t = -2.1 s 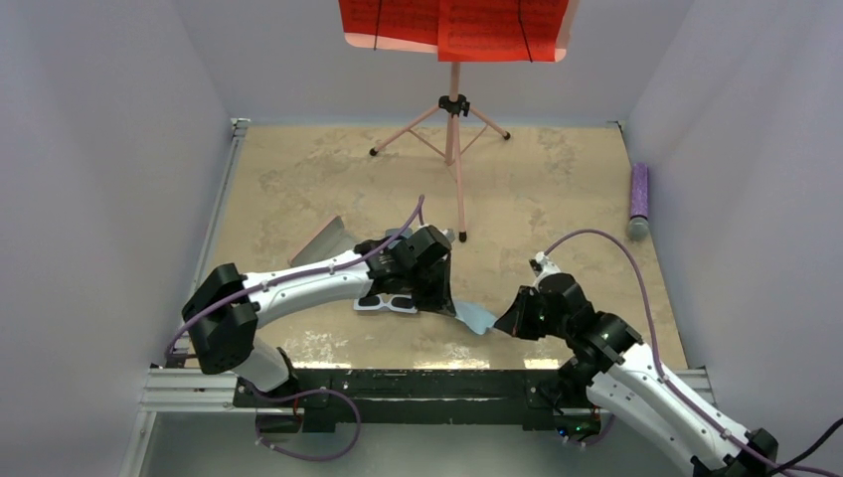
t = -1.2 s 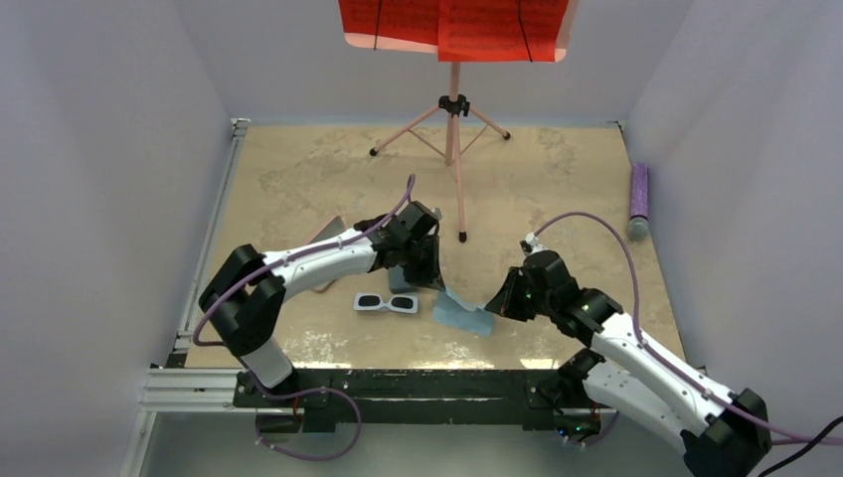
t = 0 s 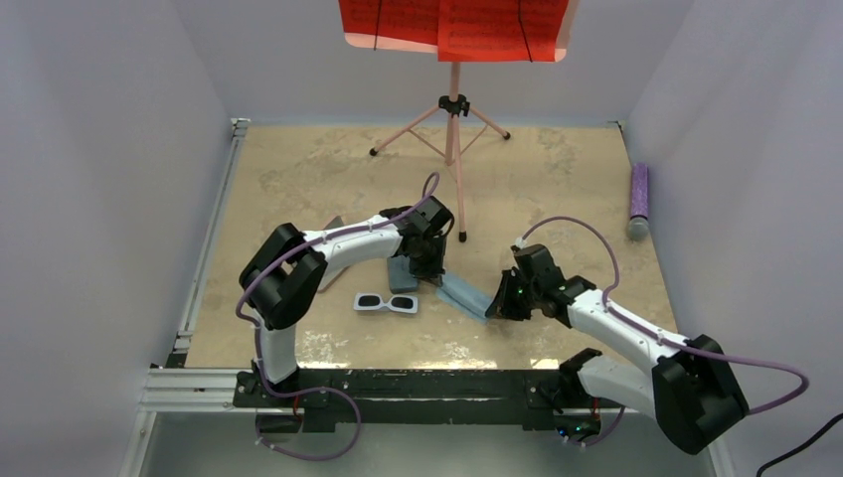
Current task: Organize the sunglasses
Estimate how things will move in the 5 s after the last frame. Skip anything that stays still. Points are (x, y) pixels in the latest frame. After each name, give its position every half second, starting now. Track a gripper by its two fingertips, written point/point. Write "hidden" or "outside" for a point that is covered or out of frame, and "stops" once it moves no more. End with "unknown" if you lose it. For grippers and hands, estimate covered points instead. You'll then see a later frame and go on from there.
light blue cleaning cloth: (464, 298) (464, 298) (464, 298) (464, 298) (464, 298) (465, 298) (466, 300) (462, 301) (460, 298) (450, 283) (400, 262)
robot's left gripper: (440, 283)/(440, 283) (438, 286)/(438, 286) (430, 288)/(452, 289) (440, 275)/(455, 276) (438, 281)/(450, 282) (444, 285)/(450, 285) (448, 289)/(448, 289) (442, 293)/(442, 293) (443, 293)/(443, 293) (436, 272)/(436, 272) (383, 265)/(383, 265)
robot's right gripper: (487, 313)/(487, 313) (486, 316)/(486, 316) (482, 314)/(495, 318) (483, 307)/(497, 313) (481, 303)/(494, 310) (481, 304)/(493, 310) (484, 305)/(496, 311) (480, 306)/(488, 310) (479, 304)/(479, 304) (471, 284)/(471, 284) (409, 250)/(409, 250)

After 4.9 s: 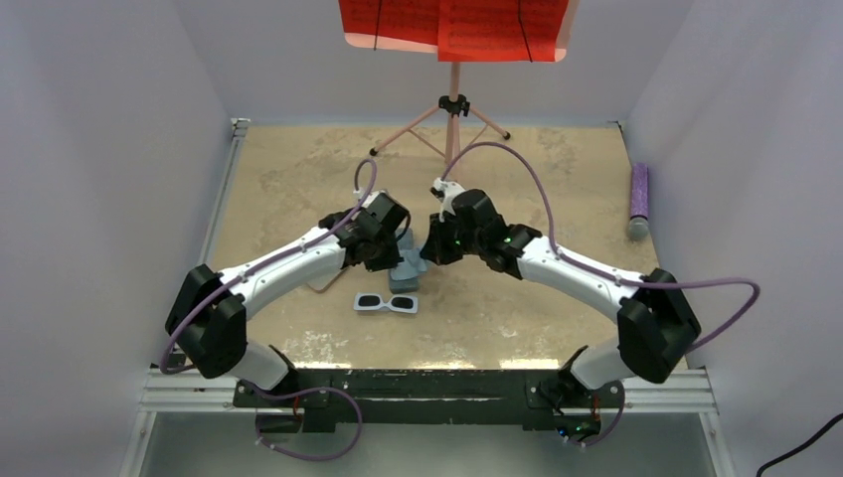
light blue cleaning cloth: (408, 262) (362, 260) (342, 260) (337, 262) stops
robot's left gripper: (393, 264)/(393, 264) (344, 269)/(344, 269) (327, 273)/(327, 273) (322, 274)/(322, 274) (318, 273)/(318, 273) (317, 277)/(317, 277) (316, 280)/(320, 277) (309, 277)/(329, 264) (305, 277)/(336, 254) (294, 310)/(324, 283) (293, 316)/(319, 287)
robot's right gripper: (422, 254)/(422, 254) (367, 240)/(367, 240) (346, 238)/(346, 238) (346, 241)/(346, 241) (348, 244)/(348, 244) (350, 243)/(350, 243) (349, 236)/(354, 233) (353, 234)/(370, 225) (387, 231)/(415, 217) (403, 276)/(423, 251) (386, 309)/(393, 279)

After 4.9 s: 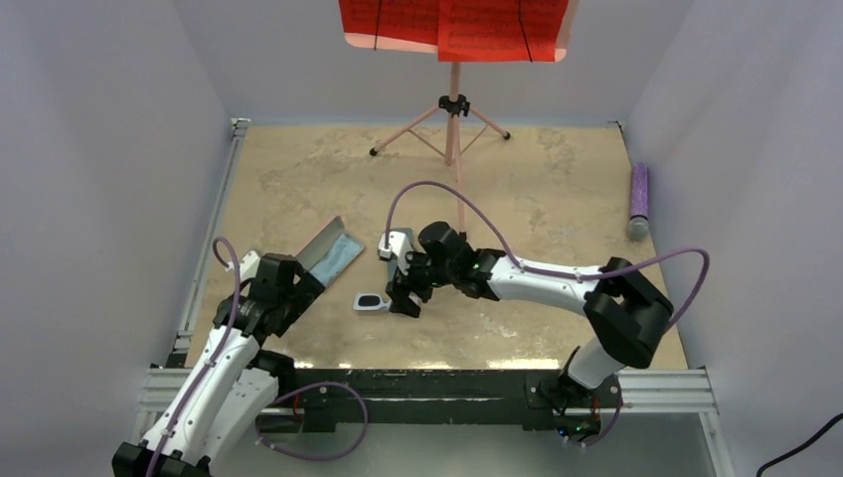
light blue cleaning cloth: (336, 264) (333, 262) (333, 262) (335, 261) (344, 265) (355, 277) (357, 287) (354, 288) (357, 289) (380, 308) (396, 319)
white sunglasses: (386, 303) (387, 302) (389, 300) (402, 305) (409, 306) (410, 304) (410, 304) (412, 305) (422, 307) (419, 302) (401, 309)
pink glasses case: (328, 253) (328, 253) (328, 253) (329, 253) (337, 256) (349, 269) (353, 278) (352, 279) (353, 279) (376, 298) (396, 310)
robot's left gripper: (292, 317)/(319, 288) (292, 313)/(314, 282) (301, 303)/(315, 282) (309, 290)/(314, 283) (314, 285)/(314, 285) (332, 300)/(333, 300) (327, 305)/(327, 305) (325, 305)/(325, 305) (326, 306)/(326, 306) (347, 319)/(347, 319) (363, 320)/(363, 320)
robot's right gripper: (390, 308)/(399, 279) (375, 309)/(380, 285) (377, 302)/(380, 286) (390, 306)/(395, 292) (395, 288)/(395, 288) (409, 283)/(411, 279) (396, 316)/(396, 294) (399, 314)/(399, 294) (417, 310)/(418, 306) (417, 305)/(418, 300) (403, 314)/(403, 310)

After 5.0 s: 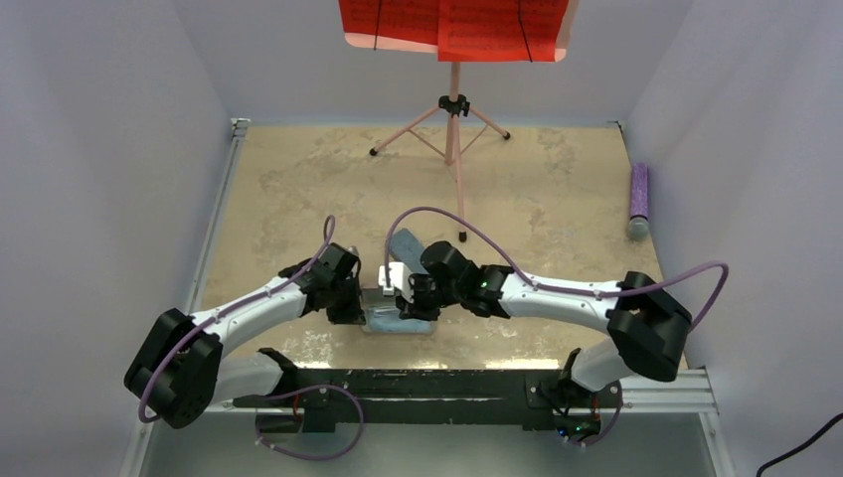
robot's left gripper: (363, 320)/(364, 320) (365, 316)/(365, 316) (363, 316)/(363, 316) (362, 317)/(362, 317) (364, 315)/(365, 315) (365, 310)/(365, 310) (359, 305)/(361, 304) (358, 295)/(364, 293) (373, 324)/(373, 324) (383, 319)/(383, 319) (368, 313)/(371, 311)
robot's right gripper: (400, 314)/(401, 310) (391, 312)/(392, 307) (391, 318)/(394, 304) (387, 320)/(392, 295) (397, 272)/(408, 250) (396, 290)/(400, 278) (398, 287)/(400, 282) (400, 287)/(402, 282) (402, 287)/(405, 283) (388, 313)/(396, 298) (380, 330)/(394, 308)

